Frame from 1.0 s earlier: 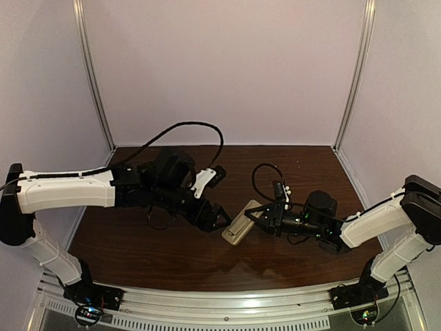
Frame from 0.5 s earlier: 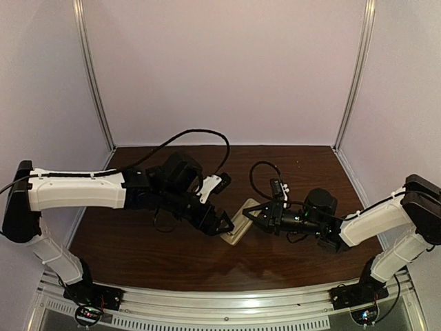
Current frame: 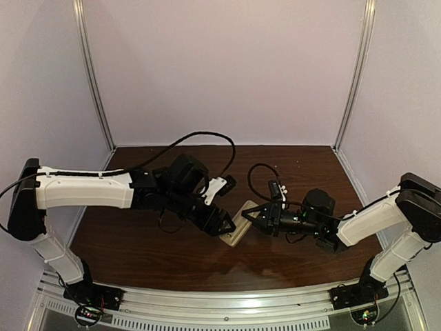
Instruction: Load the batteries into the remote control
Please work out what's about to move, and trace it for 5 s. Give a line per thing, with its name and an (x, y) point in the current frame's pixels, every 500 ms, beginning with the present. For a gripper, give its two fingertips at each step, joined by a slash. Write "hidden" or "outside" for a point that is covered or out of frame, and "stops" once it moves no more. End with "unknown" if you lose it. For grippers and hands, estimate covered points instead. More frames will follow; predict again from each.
white remote control: (239, 223) (244, 223) (247, 220) (249, 211) (249, 210) (250, 203) (252, 190) (253, 188) (254, 184) (259, 214) (246, 240)
robot's left gripper: (221, 220)/(234, 229) (223, 222)/(236, 233) (218, 214)/(236, 230) (224, 207)/(243, 226) (232, 211)/(251, 227) (240, 218)/(251, 226) (248, 199)/(253, 208) (253, 199)/(254, 208) (232, 189)/(237, 201) (188, 183)/(209, 187) (156, 190)/(179, 189)
robot's right gripper: (242, 213)/(243, 216) (246, 211)/(247, 214) (248, 207)/(249, 210) (250, 203)/(252, 206) (249, 202)/(252, 205) (248, 195)/(254, 202) (262, 166)/(262, 167) (256, 169)/(253, 166) (253, 166)/(255, 165) (249, 206)/(260, 203) (226, 238)/(236, 230)

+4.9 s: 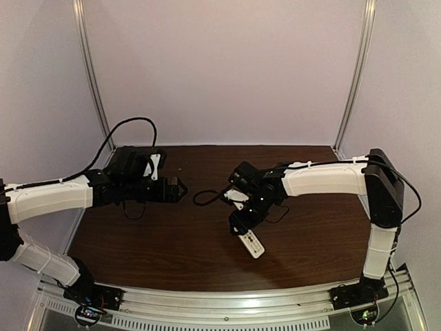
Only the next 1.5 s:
white remote control: (248, 239) (231, 250) stops
robot's left gripper: (164, 190)/(187, 190) (146, 190)/(169, 186) (145, 189)/(168, 186) (141, 160)/(164, 157)
robot's right gripper: (234, 233)/(244, 226) (215, 248)/(224, 238) (207, 254)/(223, 236) (224, 197)/(246, 186)

